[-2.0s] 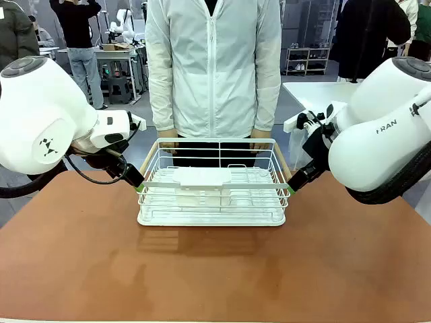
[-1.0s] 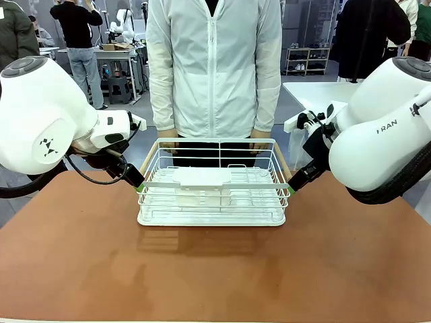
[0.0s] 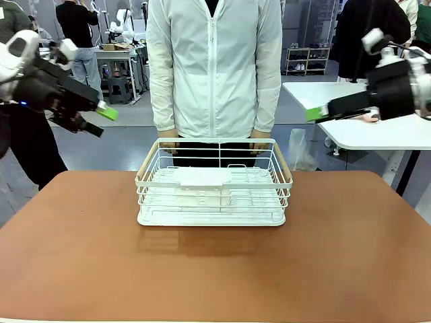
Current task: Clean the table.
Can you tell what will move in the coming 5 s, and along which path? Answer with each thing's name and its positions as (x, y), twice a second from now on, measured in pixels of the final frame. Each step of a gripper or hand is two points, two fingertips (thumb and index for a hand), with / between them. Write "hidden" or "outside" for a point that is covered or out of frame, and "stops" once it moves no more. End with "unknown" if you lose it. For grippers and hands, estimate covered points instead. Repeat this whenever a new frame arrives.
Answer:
pink-handled lint roller: (362, 116) (362, 116) (362, 116) (362, 116) (362, 116) (362, 116) (362, 116) (362, 116) (362, 116) (363, 112) (336, 98)
hand on the left: (177, 147)/(175, 154) (177, 147)/(175, 154) (178, 147)/(176, 154) (178, 147)/(176, 154) (178, 148)/(176, 155) (184, 149)/(182, 156) (202, 152)/(199, 158) (230, 152)/(225, 157) (234, 149)/(230, 155) (241, 148)/(236, 153) (232, 145)/(227, 151)
hand on the right: (251, 147)/(254, 154) (251, 148)/(254, 154) (251, 148)/(254, 155) (251, 148)/(254, 155) (252, 148)/(254, 155) (257, 147)/(259, 154) (275, 139)/(277, 145) (322, 118)/(327, 121) (349, 114)/(356, 118) (357, 110)/(353, 114) (328, 94)/(331, 102)
robot's left gripper: (118, 120)/(105, 134) (27, 92)/(31, 118) outside outside outside stops
robot's right gripper: (312, 120)/(303, 117) (362, 119)/(369, 104) (428, 159)/outside outside outside stops

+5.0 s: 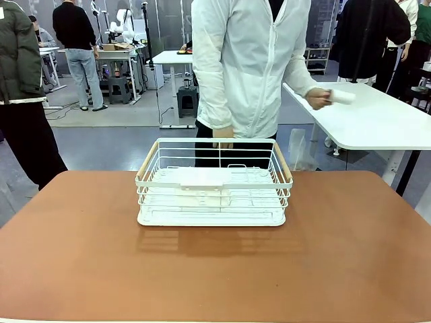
pink-handled lint roller: (336, 98) (245, 102) (202, 94) (120, 99) (96, 115) (83, 118) (70, 117) (63, 116) (61, 115) (59, 115) (57, 115)
hand on the left: (232, 145)/(227, 151) (233, 98)/(229, 106) (204, 87)/(198, 94) (116, 92)/(106, 103) (91, 107)/(76, 116) (78, 110)/(63, 119) (66, 109)/(50, 120) (58, 107)/(43, 119) (56, 106)/(41, 118) (54, 106)/(38, 117) (51, 106)/(36, 117)
hand on the right: (328, 94)/(331, 102) (253, 93)/(253, 99) (212, 79)/(211, 87) (262, 130)/(265, 137) (261, 157)/(265, 164) (261, 159)/(264, 167) (262, 158)/(265, 167) (255, 161)/(259, 168) stops
robot's left gripper: outside outside outside outside outside outside outside outside (7, 87)/outside (18, 83)/outside (18, 83)/outside

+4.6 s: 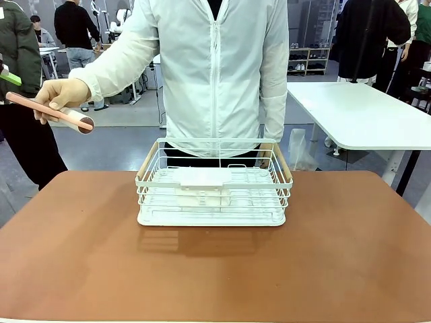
hand on the left: (53, 106)/(38, 117) (51, 106)/(36, 117) (49, 107)/(33, 116) (49, 107)/(33, 117) (49, 107)/(33, 117) (49, 108)/(34, 118) (50, 109)/(34, 119) (51, 110)/(36, 120) (49, 106)/(34, 121) (117, 153)/(106, 156) (148, 154)/(145, 162)
hand on the right: (259, 159)/(263, 168) (257, 160)/(261, 168) (256, 161)/(260, 168) (255, 161)/(259, 168) (256, 161)/(260, 168) (256, 161)/(260, 168) (256, 161)/(260, 168) (256, 161)/(259, 168) (256, 161)/(259, 168) (251, 160)/(255, 168) (251, 159)/(254, 167)
robot's left gripper: (18, 83)/outside (19, 85)/outside (24, 91)/outside (32, 86)/(8, 120) (38, 90)/(14, 124) (38, 92)/(15, 125) (40, 101)/(27, 121) (36, 109)/(34, 113) stops

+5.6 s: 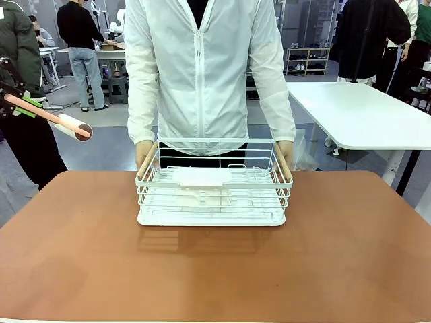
pink-handled lint roller: (57, 121) (57, 121) (57, 121) (57, 121) (58, 122) (75, 130) (110, 150) (116, 158) (133, 163) (155, 173) (178, 184)
white wire dish rack: (213, 186) (214, 163) (216, 138) (215, 118) (203, 108) (196, 100) (205, 100) (209, 102) (212, 102) (213, 100) (213, 98)
hand on the left: (152, 159)/(142, 171) (157, 144)/(141, 152) (161, 117)/(146, 130) (161, 92)/(151, 113) (153, 85)/(145, 104) (150, 80)/(143, 100) (160, 79)/(151, 100) (164, 81)/(156, 102) stops
hand on the right: (279, 159)/(286, 171) (271, 144)/(287, 151) (273, 118)/(284, 131) (274, 97)/(274, 116) (256, 88)/(257, 107) (245, 82)/(246, 100) (253, 82)/(255, 101) (258, 83)/(259, 103) (260, 83)/(262, 104) (260, 82)/(262, 101) (259, 80)/(261, 98)
robot's left gripper: (38, 107)/(34, 114) (39, 107)/(34, 114) (39, 107)/(34, 114) (39, 107)/(34, 114) (39, 107)/(34, 114) (59, 108)/(54, 115) (94, 134)/(89, 140) (102, 144)/(97, 148) (113, 148)/(108, 153) (149, 165)/(144, 169) (166, 173)/(162, 177)

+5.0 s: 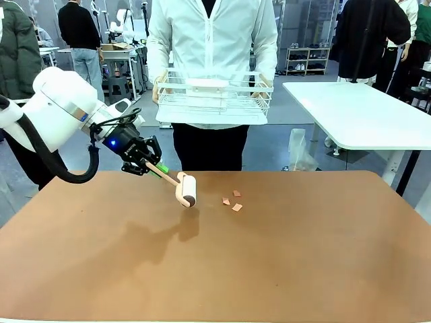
pink-handled lint roller: (178, 184) (178, 189) (178, 188) (181, 190) (184, 193) (189, 196) (201, 196) (222, 196) (242, 196) (253, 192) (237, 176)
light orange paper scrap: (226, 201) (226, 201) (226, 201) (226, 201) (226, 201) (226, 201) (226, 201) hidden hidden hidden (253, 172)
light orange paper scrap: (237, 207) (237, 207) (237, 207) (237, 207) (237, 207) (237, 207) (237, 207) hidden hidden (263, 193) (247, 177)
robot's left gripper: (166, 173)/(162, 177) (166, 176)/(161, 180) (166, 176)/(162, 180) (166, 176)/(162, 180) (172, 180)/(168, 184) (175, 184)/(171, 188) (187, 185)/(182, 189) (209, 185)/(205, 189) (233, 187)/(229, 190) (241, 186)/(237, 189) (234, 163)/(230, 167)

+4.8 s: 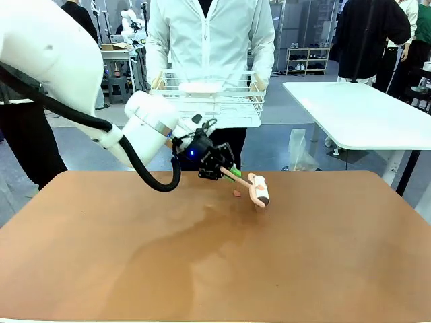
pink-handled lint roller: (251, 186) (216, 161) (168, 159) (160, 161) (164, 162) (173, 169) (177, 177) (182, 182) (193, 186) (213, 189) (240, 190)
light orange paper scrap: (265, 182) (234, 158) (186, 157) (179, 159) (182, 160) (190, 167) (192, 175) (193, 178) hidden (221, 184) hidden
light orange paper scrap: (260, 187) (227, 161) (178, 159) (170, 161) (174, 162) (183, 169) (186, 177) (187, 181) hidden hidden hidden
robot's left gripper: (239, 178)/(235, 182) (206, 151)/(202, 156) (146, 145)/(143, 150) (147, 149)/(143, 153) (148, 150)/(144, 154) (161, 157)/(158, 162) (165, 166)/(161, 170) (167, 173)/(163, 177) (180, 176)/(176, 179) (203, 178)/(199, 182) (224, 179)/(219, 183)

